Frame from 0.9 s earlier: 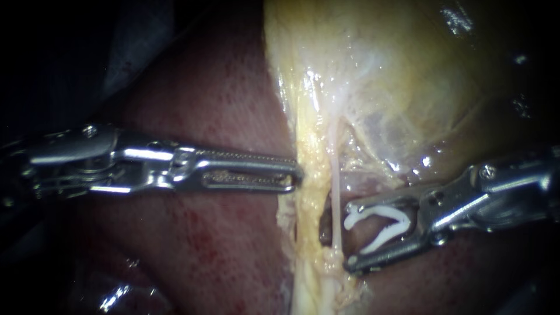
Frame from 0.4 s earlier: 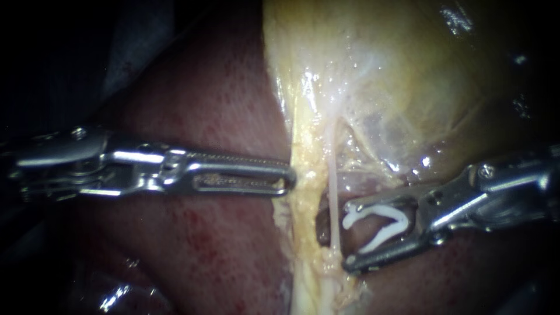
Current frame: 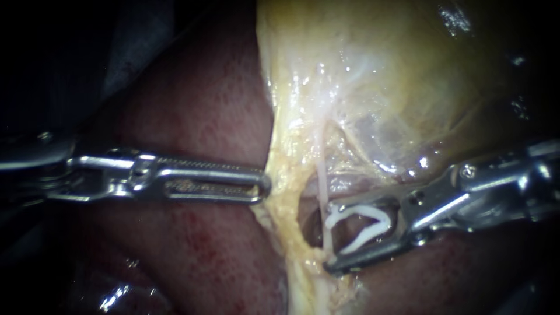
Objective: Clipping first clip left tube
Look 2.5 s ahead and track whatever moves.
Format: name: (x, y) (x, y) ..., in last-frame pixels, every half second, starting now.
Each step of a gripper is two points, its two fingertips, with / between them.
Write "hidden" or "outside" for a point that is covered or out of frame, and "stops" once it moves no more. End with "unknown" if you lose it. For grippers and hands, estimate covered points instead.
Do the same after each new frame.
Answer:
white surgical clip: (358, 229) (329, 231) (309, 236) (302, 246) (283, 262) (275, 264)
thick yellowish tissue tube: (287, 211) (279, 214) (279, 216) (279, 218) (277, 221) (273, 221)
left gripper: (270, 184)/(267, 189) (262, 195)/(257, 200) stops
right gripper: (328, 208)/(326, 267) (300, 208)/(296, 269) (281, 212)/(277, 272) (274, 224)/(271, 280) (260, 247)/(251, 293) (251, 251)/(243, 294)

